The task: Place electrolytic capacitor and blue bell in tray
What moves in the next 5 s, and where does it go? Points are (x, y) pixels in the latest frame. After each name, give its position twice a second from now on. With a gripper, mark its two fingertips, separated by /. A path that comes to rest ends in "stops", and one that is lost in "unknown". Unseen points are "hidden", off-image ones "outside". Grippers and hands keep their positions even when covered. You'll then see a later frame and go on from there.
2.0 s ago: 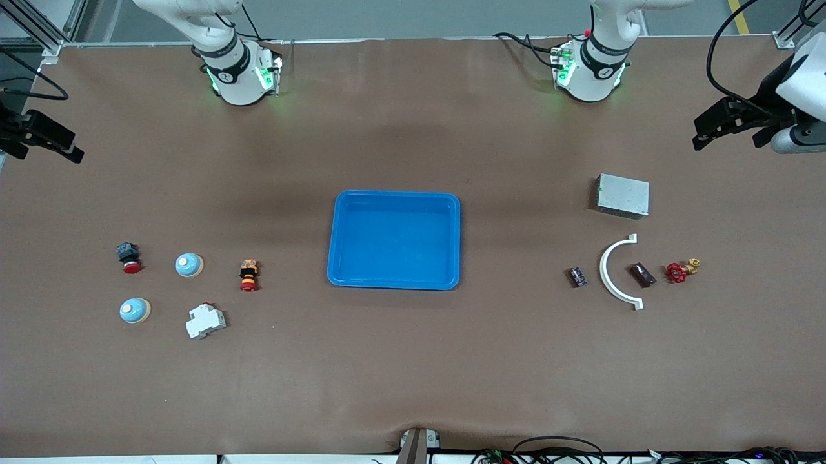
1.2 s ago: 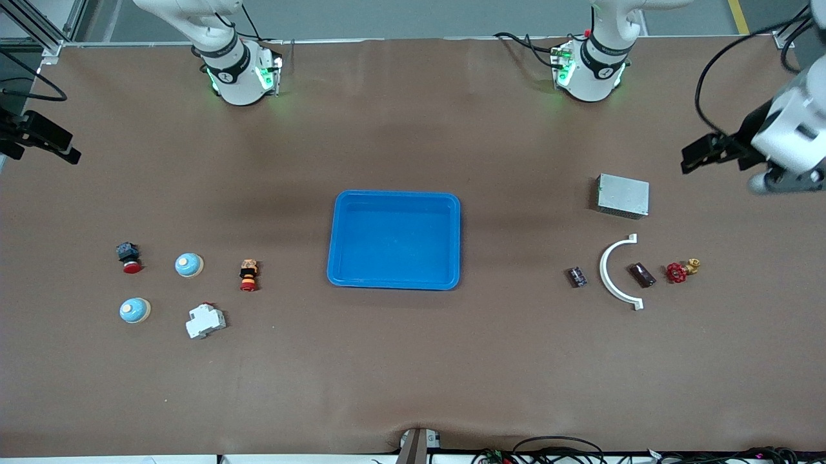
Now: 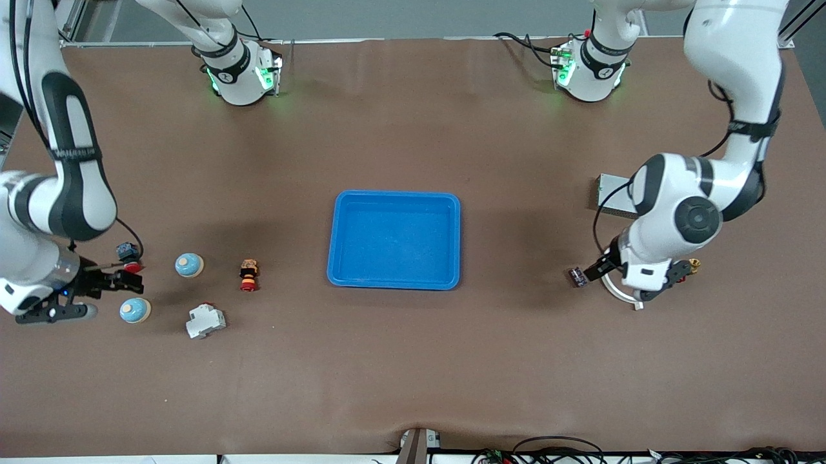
blue bell: (134, 311) (134, 311) (134, 311) (132, 311) (122, 306) (125, 280) (193, 247) (305, 222) (336, 219) (357, 219) (362, 222)
short black electrolytic capacitor: (577, 276) (577, 276) (576, 276) (544, 275) (497, 265) (448, 245) (430, 235) (430, 235) (431, 231) stops
robot's left gripper: (589, 274)/(616, 253) (570, 288)/(593, 270) (572, 282)/(583, 274) (552, 283)/(561, 276) (490, 270)/(498, 261) (447, 249)/(454, 240) (427, 234)/(434, 224) (426, 239)/(439, 221) (471, 282)/(487, 252) (561, 308)/(577, 277) (618, 302)/(640, 277)
robot's right gripper: (100, 296)/(140, 292) (108, 316)/(145, 310) (108, 315)/(143, 308) (114, 314)/(144, 307) (114, 315)/(138, 309) (97, 279)/(125, 277) (191, 235)/(217, 240) (298, 215)/(320, 224) (328, 212)/(348, 221) (348, 213)/(366, 223) (355, 216)/(373, 226)

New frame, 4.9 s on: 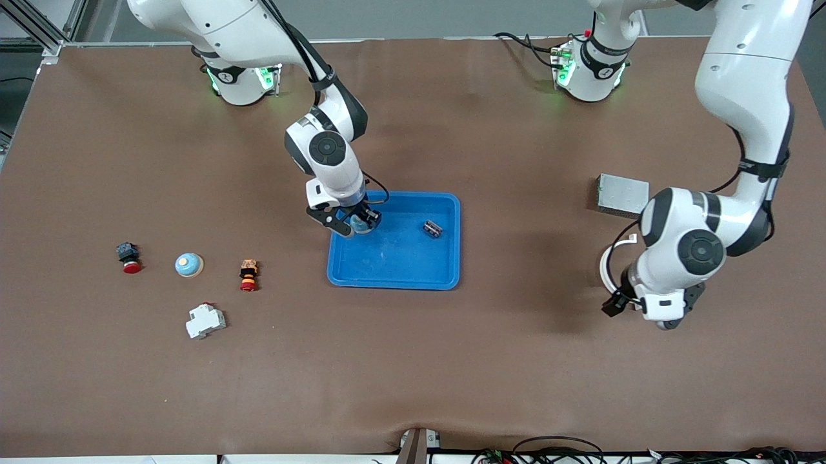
blue bell: (188, 264) (188, 264) (188, 264) (188, 264) (188, 264) (188, 264) (188, 264) (188, 264) (188, 264) (192, 261) (230, 247)
long dark electrolytic capacitor: hidden (641, 275) (641, 275) (641, 275) (646, 275) (615, 273) (545, 269) (466, 264) (441, 264) stops
robot's left gripper: (608, 306)/(629, 279) (648, 293)/(672, 270) (641, 288)/(662, 267) (635, 285)/(652, 267) (643, 281)/(650, 273) (617, 280)/(625, 273) (543, 276)/(550, 268) (462, 267)/(468, 258) (432, 264)/(438, 256) (428, 273)/(440, 257) (444, 292)/(465, 265)
robot's right gripper: (353, 215)/(371, 225) (360, 217)/(378, 228) (346, 212)/(374, 229) (281, 231)/(319, 242) (174, 277)/(215, 274) (152, 283)/(189, 277) (164, 270)/(198, 264) (166, 268)/(200, 262) (173, 268)/(195, 264) (176, 265)/(198, 262) (206, 247)/(230, 247)

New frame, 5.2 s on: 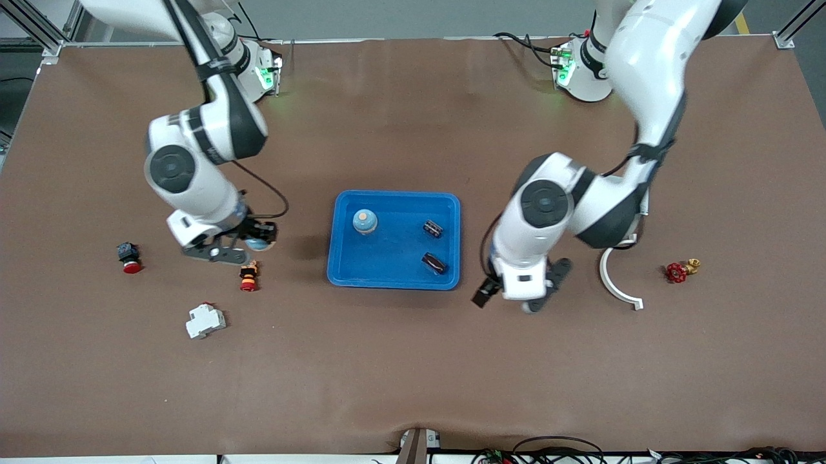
blue bell: (259, 238) (317, 237) (357, 244) (361, 252) (360, 257) stops
robot's left gripper: (483, 300)/(506, 271) (574, 292)/(610, 268) (650, 275)/(695, 257) (698, 244)/(750, 230) (717, 191)/(771, 181) (718, 179)/(774, 170) (718, 178)/(774, 170) (721, 173)/(778, 165) stops
robot's right gripper: (246, 236)/(270, 240) (307, 229)/(329, 236) (348, 237)/(368, 246) (351, 247)/(371, 256) (349, 252)/(368, 261) (347, 257)/(367, 266) (341, 254)/(370, 268) (314, 249)/(348, 264) (211, 254)/(253, 261) (89, 238)/(135, 242) (60, 199)/(109, 203)

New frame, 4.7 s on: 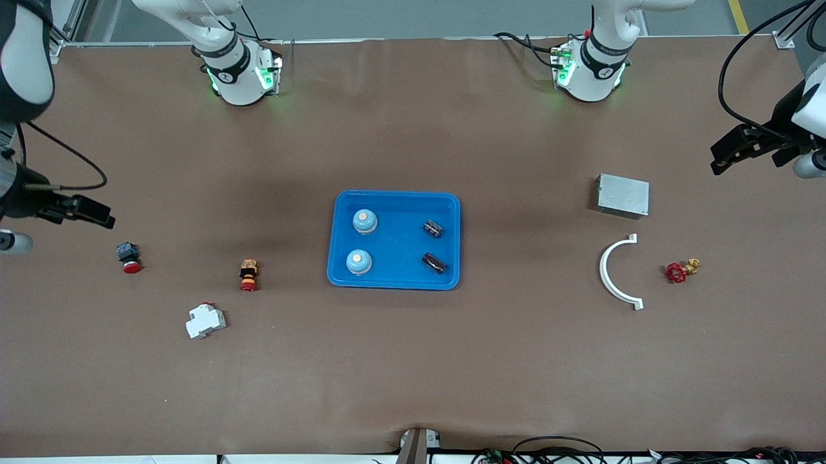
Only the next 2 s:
robot's left gripper: (716, 171)/(772, 163) (716, 171)/(772, 163) (710, 170)/(767, 163) (696, 168)/(750, 164) (697, 165)/(752, 161)
robot's right gripper: (64, 219)/(111, 224) (60, 189)/(108, 193) (47, 166)/(97, 170) (39, 161)/(90, 166) (41, 157)/(91, 162)

